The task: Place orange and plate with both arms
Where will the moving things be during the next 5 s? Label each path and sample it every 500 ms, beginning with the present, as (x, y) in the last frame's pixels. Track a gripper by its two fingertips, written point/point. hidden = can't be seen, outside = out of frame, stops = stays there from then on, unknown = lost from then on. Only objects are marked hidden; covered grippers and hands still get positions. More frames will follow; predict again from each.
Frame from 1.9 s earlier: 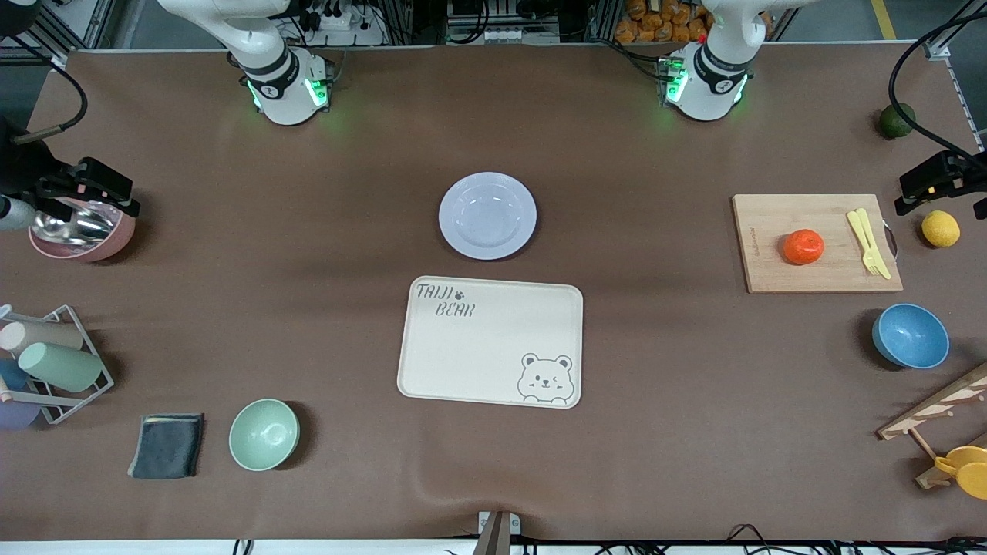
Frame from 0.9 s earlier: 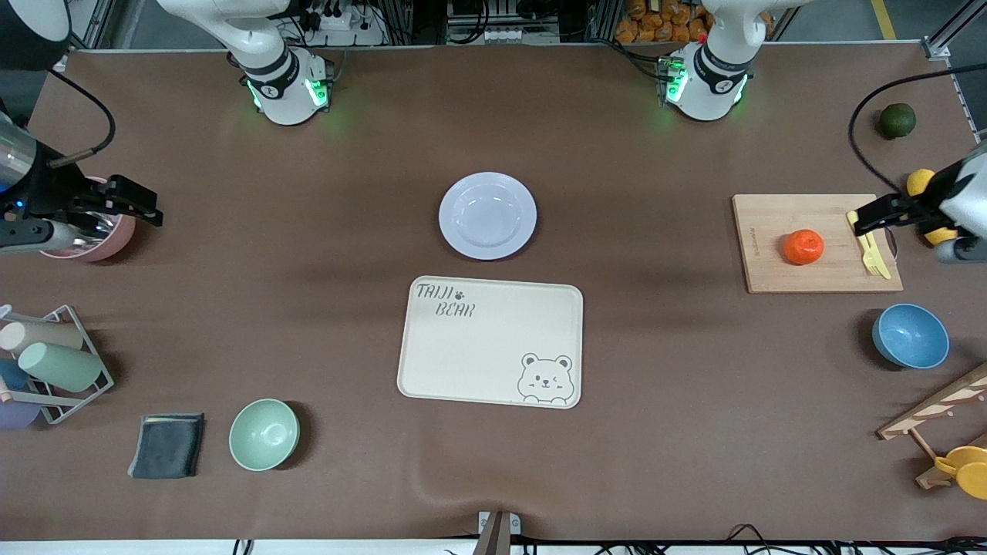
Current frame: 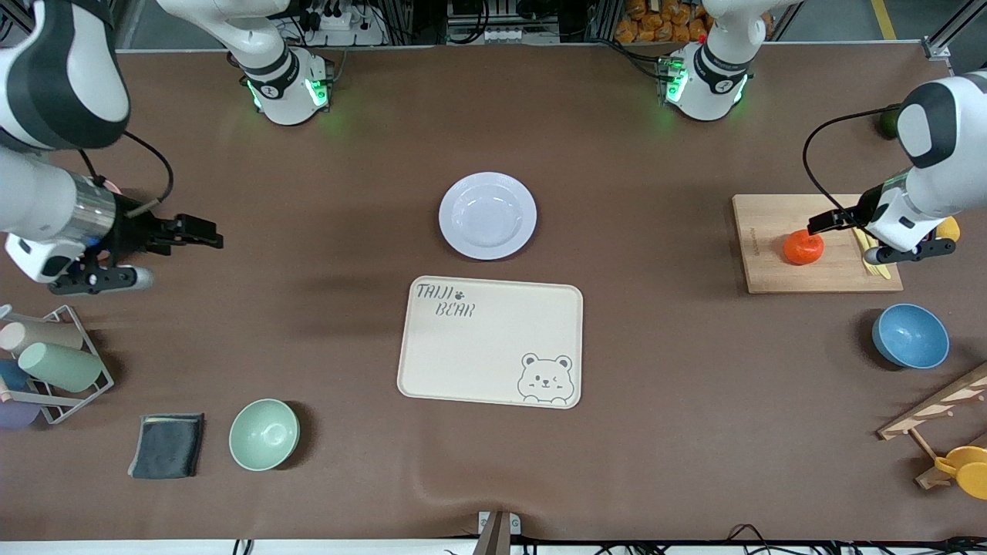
orange fruit: (802, 247) (802, 247) (802, 247) (802, 247) (802, 247) (802, 247) hidden hidden hidden hidden (489, 216)
robot's left gripper: (812, 231)/(856, 224) (812, 241)/(855, 234) (802, 247)/(842, 241) (797, 252)/(836, 245) (789, 252)/(827, 246) (791, 251)/(819, 247) (778, 257)/(810, 254) (659, 239)/(694, 236) (545, 213)/(579, 209) (476, 206)/(505, 199) (471, 219)/(498, 212)
robot's right gripper: (173, 250)/(221, 243) (216, 258)/(259, 253) (244, 264)/(285, 259) (263, 266)/(302, 261) (278, 268)/(315, 265) (277, 269)/(314, 265) (278, 268)/(314, 264) (287, 263)/(323, 260) (334, 262)/(363, 258) (368, 262)/(391, 250) (364, 260)/(387, 246)

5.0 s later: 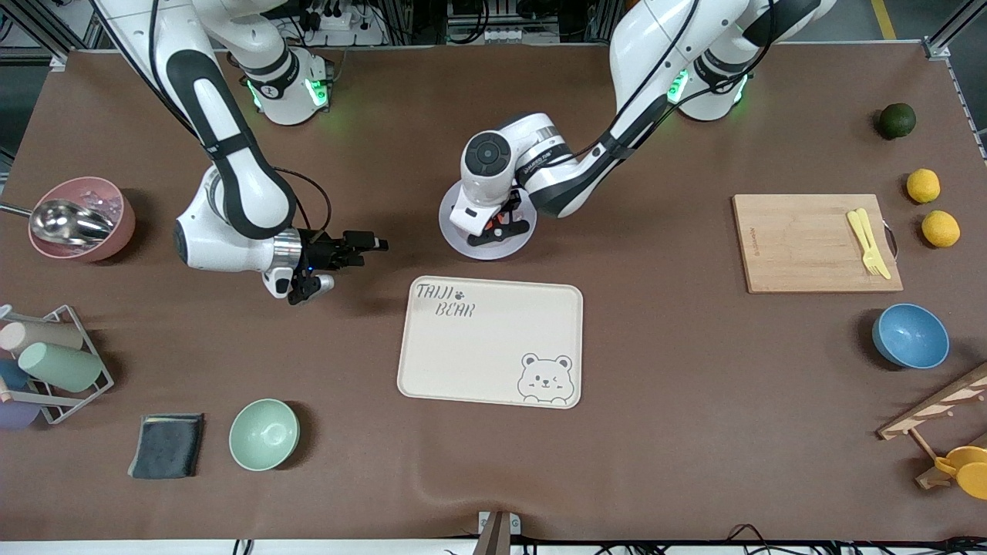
orange fruit: (489, 216) (487, 217) hidden (487, 217) (487, 217) (489, 217) (490, 216) (495, 233) (500, 250) (496, 303) (489, 334)
pale lavender plate: (487, 216) (487, 216) (487, 216) (487, 216) (488, 216) (490, 214) (492, 213) (496, 230) (500, 247) (496, 300) (489, 331)
robot's left gripper: (472, 220)/(499, 213) (473, 221)/(503, 213) (471, 239)/(509, 226) (507, 253)/(552, 237) (611, 288)/(661, 271) (680, 273)/(737, 256) (719, 270)/(777, 252) (783, 259)/(844, 244) (827, 240)/(892, 227) (829, 230)/(895, 218) (828, 229)/(893, 217)
robot's right gripper: (365, 260)/(387, 245) (369, 254)/(391, 241) (394, 246)/(414, 234) (409, 246)/(425, 233) (423, 243)/(436, 231) (439, 232)/(450, 221) (459, 218)/(463, 215) (463, 217)/(464, 216) (465, 235)/(466, 234) (462, 291)/(463, 291) (456, 322)/(457, 321)

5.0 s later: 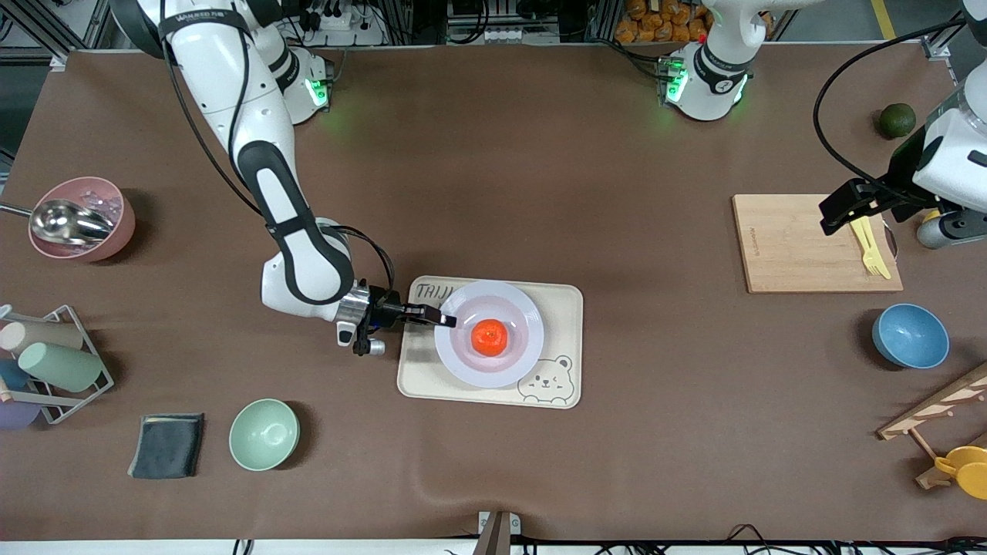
robot's left gripper: (828, 229)/(893, 217) (824, 229)/(890, 217) (825, 229)/(890, 216) (823, 228)/(888, 215) (823, 227)/(889, 215) (815, 217)/(879, 208) (816, 211)/(882, 204) (819, 208)/(886, 202) (823, 208)/(889, 202) (830, 208)/(897, 203) (834, 208)/(903, 203)
robot's right gripper: (456, 322)/(457, 322) (464, 322)/(465, 322) (457, 328)/(468, 326) (448, 326)/(459, 325) (419, 316)/(433, 318) (342, 315)/(373, 316) (215, 304)/(256, 303) (93, 288)/(142, 286) (53, 226)/(109, 222) (57, 214)/(116, 211) (64, 220)/(123, 216)

